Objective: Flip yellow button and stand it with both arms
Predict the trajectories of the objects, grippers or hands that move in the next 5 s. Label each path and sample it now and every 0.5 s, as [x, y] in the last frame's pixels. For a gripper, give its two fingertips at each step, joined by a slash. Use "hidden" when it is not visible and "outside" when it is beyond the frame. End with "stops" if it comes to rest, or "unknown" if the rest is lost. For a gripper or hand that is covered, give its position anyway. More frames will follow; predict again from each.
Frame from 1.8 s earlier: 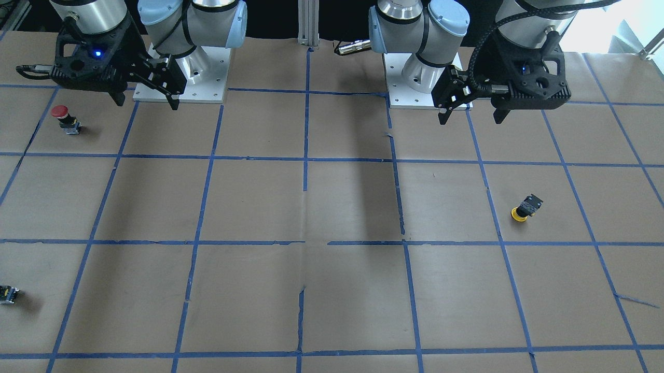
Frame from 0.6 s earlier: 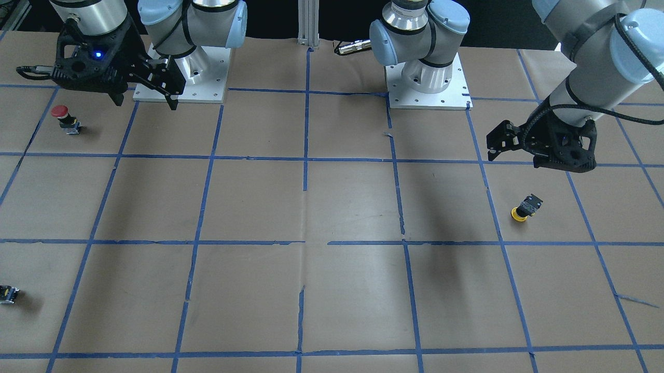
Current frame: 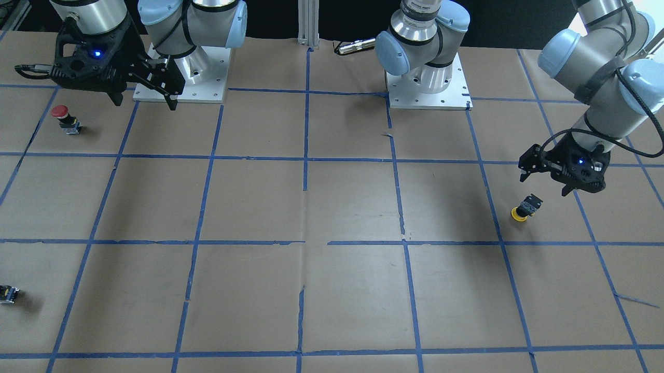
yellow push button: [526, 208] [526, 208] [526, 209] [527, 210] [501, 203] [468, 193] [428, 179] [339, 138] [299, 94] [288, 83] [287, 81]
robot's left gripper: [560, 193]/[522, 180] [555, 207]/[521, 189] [550, 215]/[520, 195] [544, 215]/[522, 201] [539, 213]/[525, 204] [514, 206]/[500, 195] [438, 184]/[427, 172] [349, 141]/[338, 128] [301, 95]/[295, 77] [295, 89]/[291, 70] [294, 87]/[290, 68]
robot's right gripper: [172, 107]/[122, 102] [173, 107]/[124, 103] [174, 108]/[125, 103] [173, 109]/[124, 104] [173, 113]/[127, 104] [176, 118]/[131, 107] [186, 126]/[157, 112] [192, 123]/[177, 105] [197, 120]/[191, 99] [209, 100]/[212, 78] [240, 95]/[239, 73]

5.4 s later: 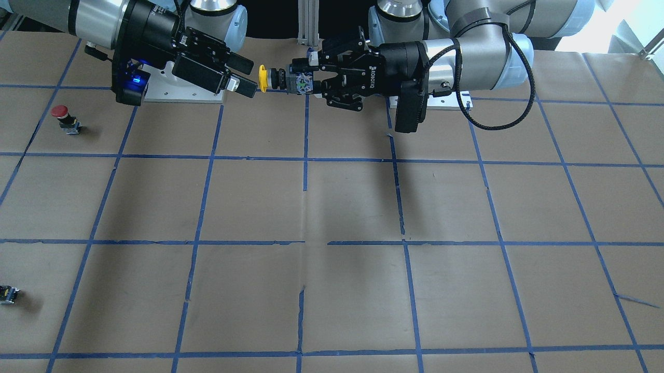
yellow push button: [286, 80] [286, 79] [286, 78] [286, 78] [286, 78] [285, 79] [253, 92] [220, 105] [187, 118] [138, 125] [90, 133]
robot's left gripper: [294, 87]/[290, 67] [293, 86]/[290, 66] [294, 86]/[290, 66] [294, 85]/[290, 66] [294, 85]/[290, 65] [296, 87]/[291, 63] [306, 96]/[296, 57] [352, 142]/[332, 117] [433, 185]/[395, 173] [495, 168]/[447, 162] [498, 138]/[447, 134]
robot's right gripper: [255, 91]/[252, 69] [259, 91]/[257, 69] [262, 92]/[261, 69] [266, 89]/[265, 72] [269, 84]/[269, 74] [268, 86]/[268, 75] [244, 97]/[245, 87] [208, 113]/[206, 105] [178, 119]/[165, 116] [139, 120]/[121, 122] [89, 131]/[71, 137]

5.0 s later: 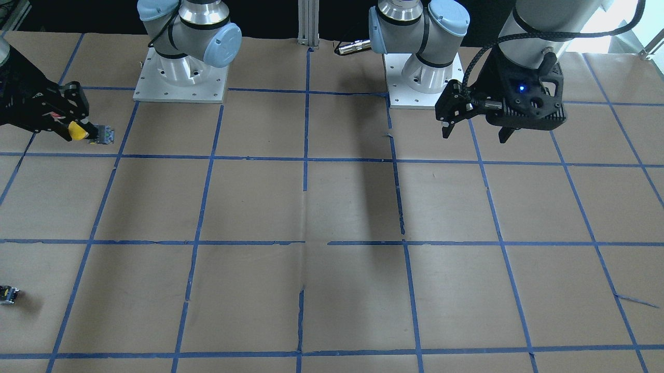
yellow push button: [91, 133] [62, 149] [40, 163] [41, 174] [42, 184] [43, 192] stops
robot's left gripper: [498, 139]/[446, 135] [499, 133]/[448, 131] [503, 136]/[452, 133] [511, 131]/[460, 130] [513, 131]/[462, 130] [513, 131]/[463, 130] [514, 131]/[463, 130] [514, 132]/[463, 131] [517, 133]/[466, 132] stops
robot's right gripper: [91, 130]/[72, 136] [50, 146]/[31, 155] [41, 157]/[23, 167] [37, 172]/[20, 183] [42, 180]/[27, 191] [47, 171]/[16, 194] [34, 157]/outside [49, 130]/[6, 143] [89, 121]/[44, 123] [118, 113]/[73, 108] [163, 98]/[116, 89]

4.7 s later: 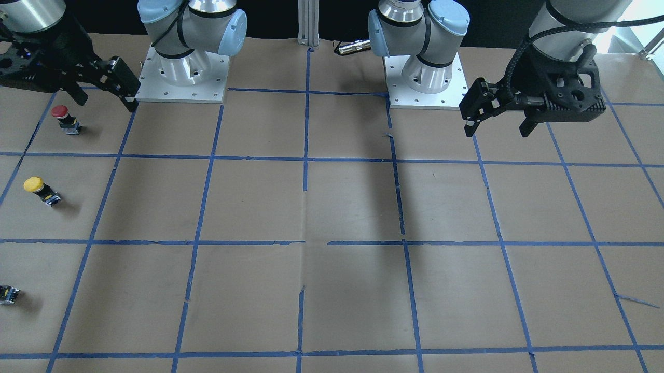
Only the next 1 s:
robot's right gripper: [134, 108]/[87, 101] [171, 96]/[124, 87] [175, 96]/[128, 87]

